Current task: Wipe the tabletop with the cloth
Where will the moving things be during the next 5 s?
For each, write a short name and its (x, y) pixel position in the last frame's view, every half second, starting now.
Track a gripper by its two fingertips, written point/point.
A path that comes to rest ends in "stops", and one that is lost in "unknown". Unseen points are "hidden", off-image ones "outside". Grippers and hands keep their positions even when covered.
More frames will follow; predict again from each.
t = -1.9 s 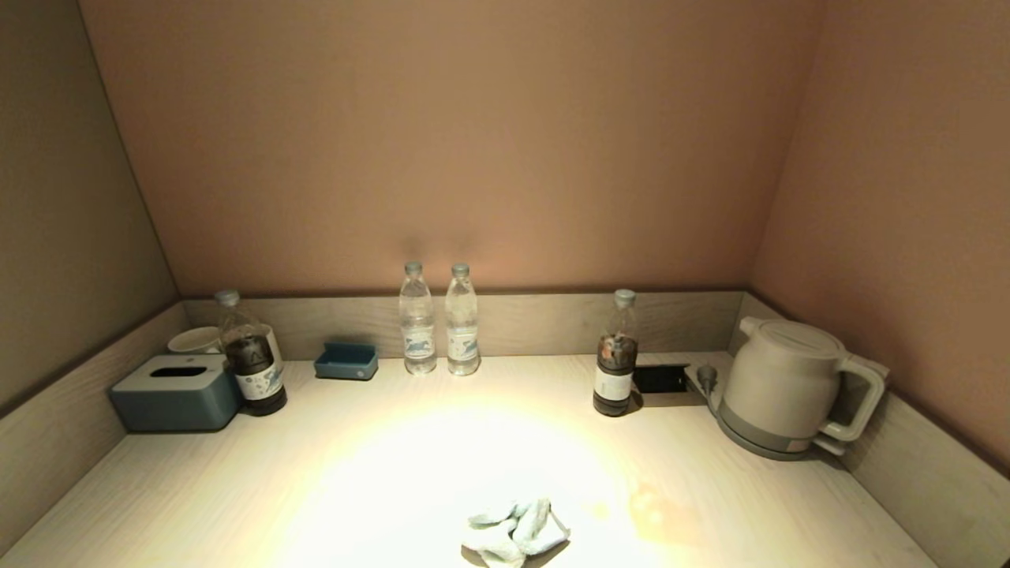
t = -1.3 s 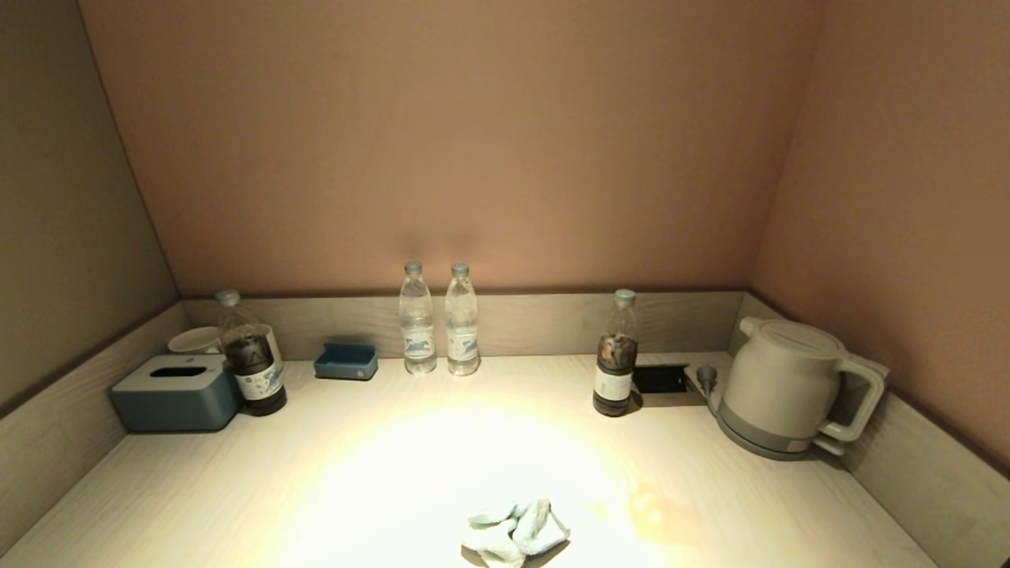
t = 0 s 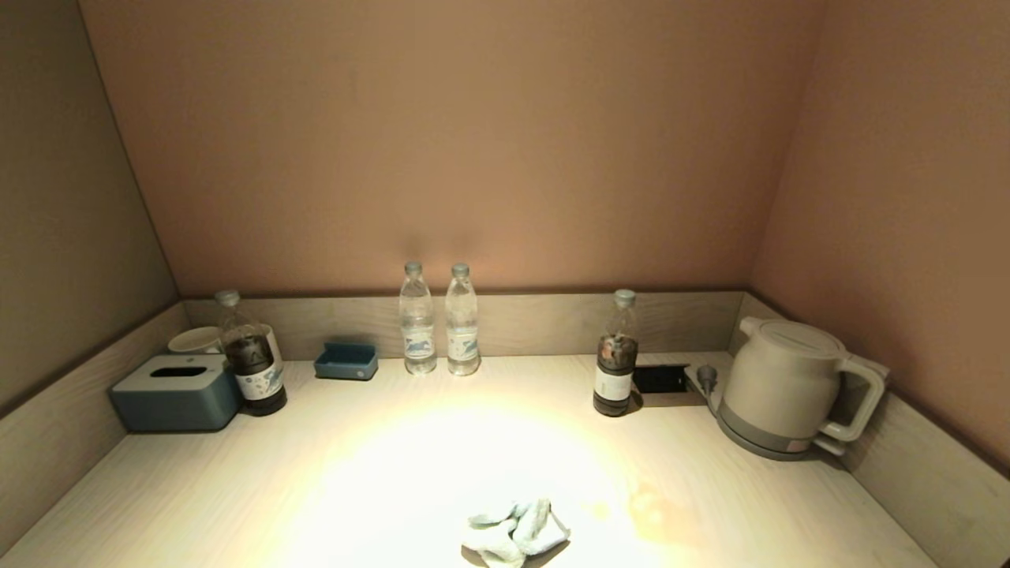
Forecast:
robot's right gripper: outside outside outside outside outside outside (898, 472)/(898, 471) (689, 418)/(689, 418) (602, 448)/(602, 448) (575, 448)/(587, 445) (502, 465)/(550, 447)

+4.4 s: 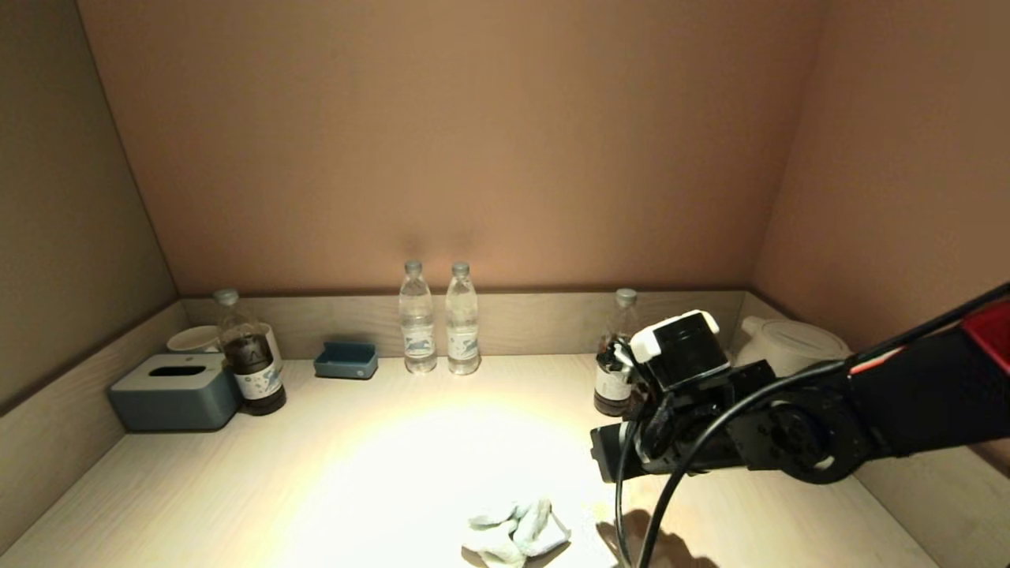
light blue cloth: (516, 532) (516, 532) (516, 532) (517, 532) (520, 534) (522, 535) (530, 521) (607, 431) (711, 472) (759, 517) (752, 531)
robot's right gripper: (584, 449)/(587, 448) (517, 462)/(559, 447) (478, 482)/(537, 457) (476, 496)/(539, 469) (490, 496)/(534, 478) (520, 497)/(520, 497) (528, 474)/(529, 474) (610, 396)/(610, 396) (735, 425)/(736, 425) (769, 486)/(770, 486) (749, 513)/(750, 513)

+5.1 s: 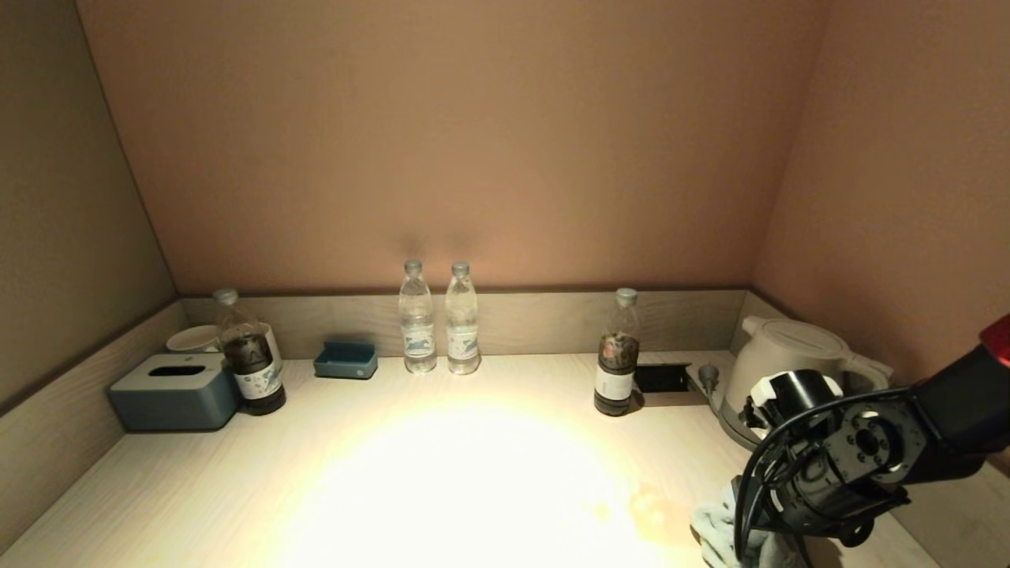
light blue cloth: (750, 533) (715, 521) (686, 511) (638, 507) (587, 515) (543, 531) (510, 533) (516, 524) (579, 505) (640, 510) (708, 519)
robot's right gripper: (743, 513)/(743, 513) (703, 496)/(704, 496) (658, 489)/(659, 489) (609, 484)/(610, 484) (556, 493)/(556, 493) (514, 512)/(515, 512) (481, 495)/(482, 494) (495, 489)/(495, 488) (554, 474)/(555, 473) (622, 482)/(623, 482) (710, 486)/(711, 486)

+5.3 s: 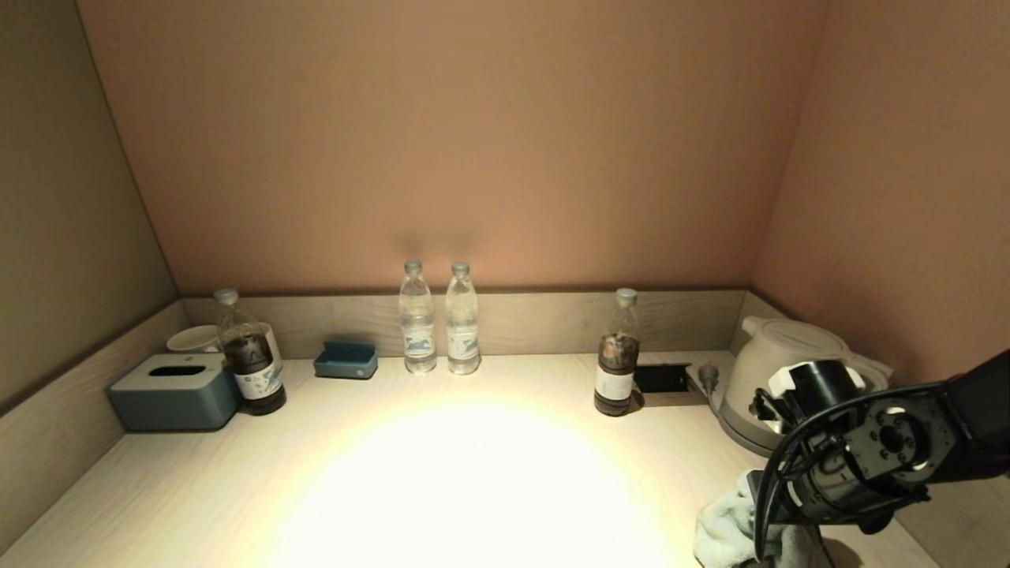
light blue cloth: (759, 529) (750, 536) (685, 514) (601, 481) (557, 468) (520, 514) (548, 541) (649, 499) (745, 506) (727, 525) (657, 534)
robot's right gripper: (761, 501)/(762, 501) (740, 521)/(741, 521) (656, 497)/(656, 497) (576, 448)/(576, 448) (529, 440)/(530, 440) (475, 483)/(475, 482) (516, 549)/(517, 548) (623, 503)/(624, 503) (733, 512)/(734, 512) (711, 559)/(712, 559) (609, 519)/(610, 519)

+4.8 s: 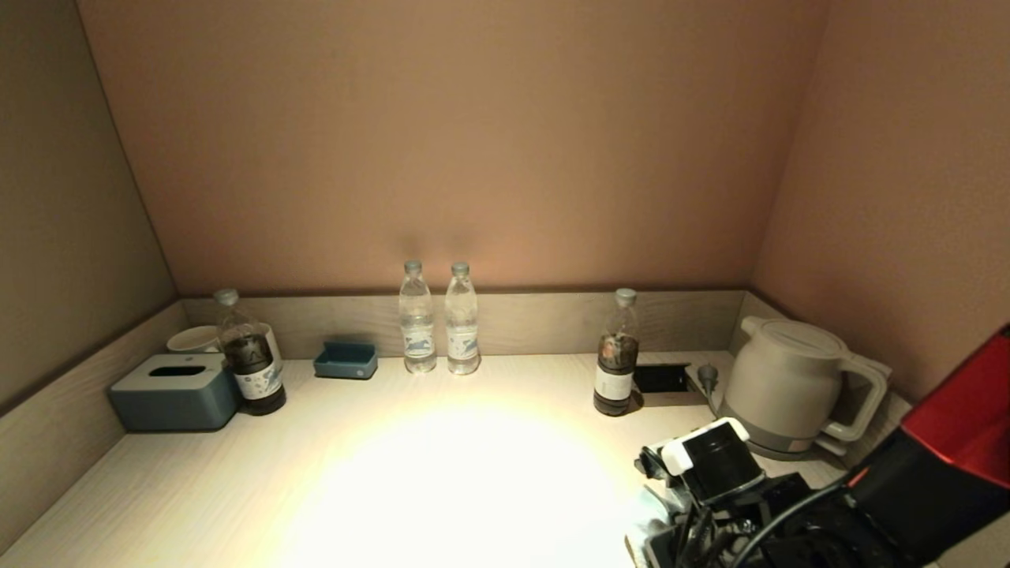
light blue cloth: (691, 536) (606, 530) (521, 523) (496, 506) (481, 488) (511, 477) (566, 470) (668, 470) (771, 470) (831, 481) (842, 505)
robot's right gripper: (651, 541)/(652, 540) (570, 508)/(570, 507) (477, 496)/(478, 496) (443, 514)/(444, 513) (438, 464)/(439, 463) (462, 443)/(463, 443) (531, 449)/(532, 448) (629, 430)/(630, 429) (779, 410)/(780, 410) (849, 434)/(850, 435) (861, 471)/(862, 471)

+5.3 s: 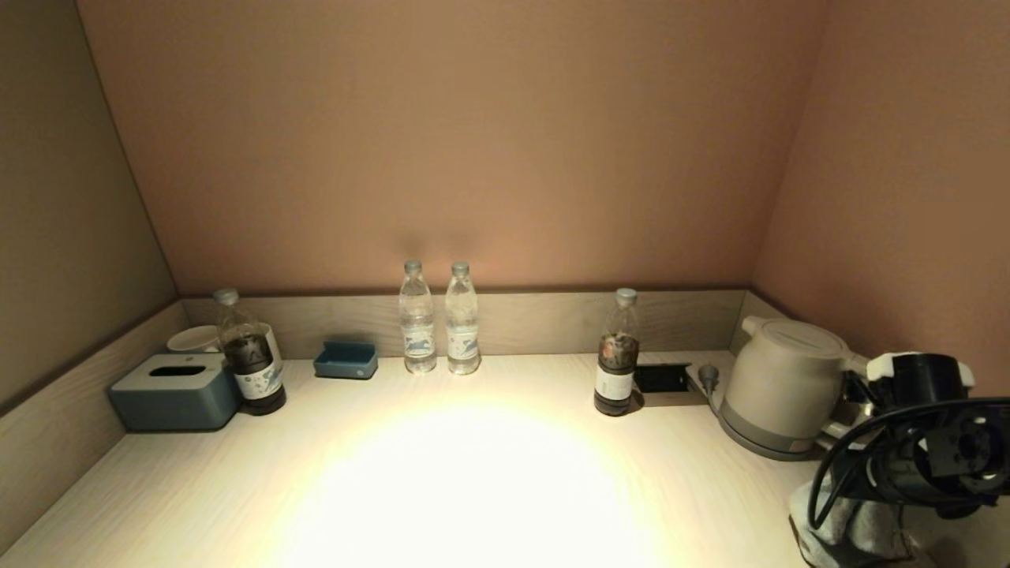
robot's right gripper: (847, 471)/(848, 471) (807, 460)/(852, 465) (832, 399)/(900, 405) (903, 364)/(904, 364) (977, 359)/(978, 359) outside outside outside outside outside outside

